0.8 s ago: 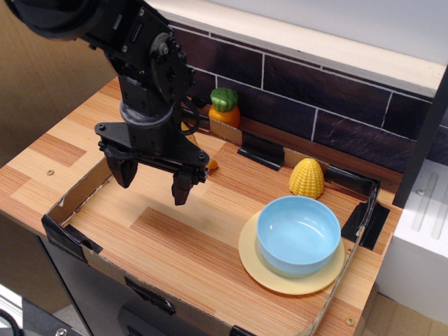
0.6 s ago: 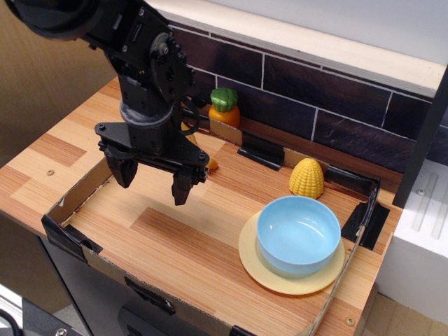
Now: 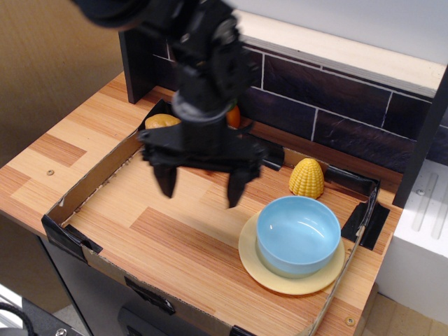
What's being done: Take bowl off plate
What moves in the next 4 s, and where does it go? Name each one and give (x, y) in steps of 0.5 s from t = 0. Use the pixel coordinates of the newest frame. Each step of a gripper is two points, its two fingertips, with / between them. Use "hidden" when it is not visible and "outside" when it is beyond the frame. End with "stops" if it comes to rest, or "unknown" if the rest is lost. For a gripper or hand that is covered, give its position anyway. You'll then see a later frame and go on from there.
light blue bowl: (298, 235) (298, 235) (298, 235) (298, 235) (293, 238) (263, 221) (227, 210) (179, 208) (131, 205)
black robot gripper: (169, 197)/(232, 207) (240, 195)/(305, 182) (297, 230)/(356, 209) (308, 241)/(353, 223) (323, 242)/(337, 236) (297, 225)/(312, 223) (261, 215)/(276, 215) (211, 214)/(225, 217) (160, 213)/(175, 218)

